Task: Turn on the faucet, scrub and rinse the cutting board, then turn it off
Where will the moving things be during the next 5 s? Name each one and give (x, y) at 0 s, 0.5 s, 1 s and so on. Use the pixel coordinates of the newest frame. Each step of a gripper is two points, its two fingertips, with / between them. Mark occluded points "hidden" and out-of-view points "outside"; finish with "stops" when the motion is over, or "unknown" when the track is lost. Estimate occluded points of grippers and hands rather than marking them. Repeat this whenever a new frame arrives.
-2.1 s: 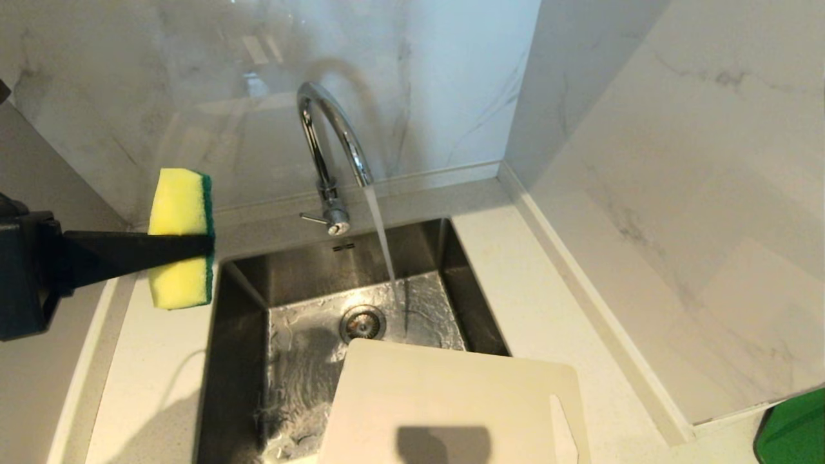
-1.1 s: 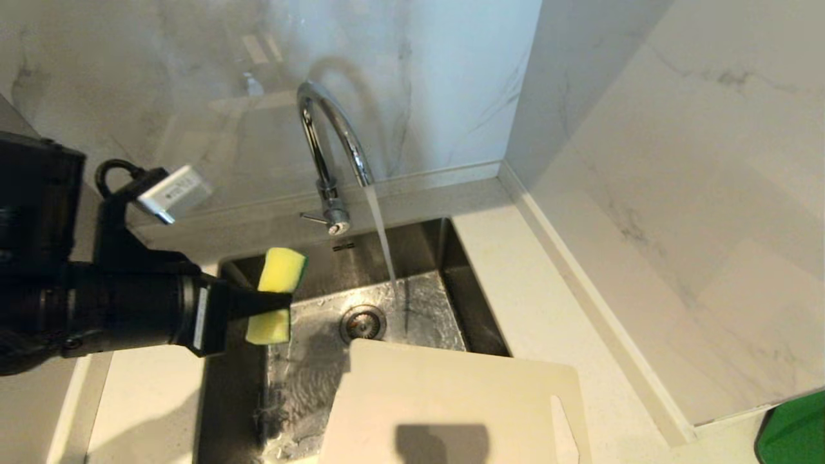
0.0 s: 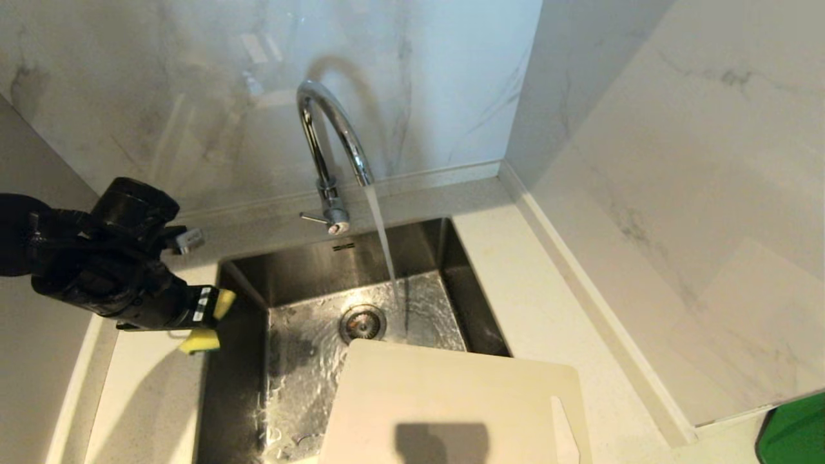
yellow and green sponge: (205, 322) (166, 340) (159, 347) stops
left gripper: (218, 322)/(211, 327) (178, 339)/(172, 343) (173, 340)/(158, 347) (177, 337)/(151, 348) (190, 310)/(164, 320) (237, 276)/(217, 285) (267, 259)/(252, 267) (291, 246)/(281, 253) (309, 236)/(303, 242) (316, 228)/(310, 233) (320, 222)/(313, 227)

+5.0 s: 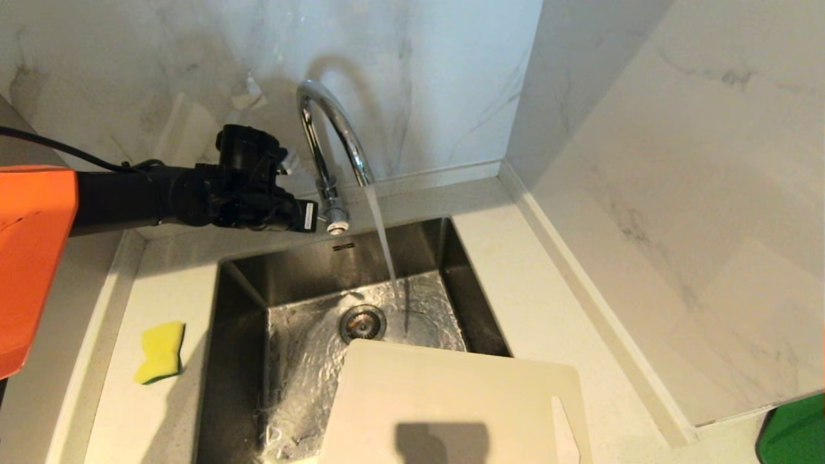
left gripper: (320, 222)/(313, 227) (320, 216)/(313, 221) (320, 210)/(313, 215) (299, 220)/(294, 225) (223, 211)/(218, 217) (156, 211)/(152, 216) (122, 237)/(119, 242) (14, 324)/(10, 328) outside outside outside

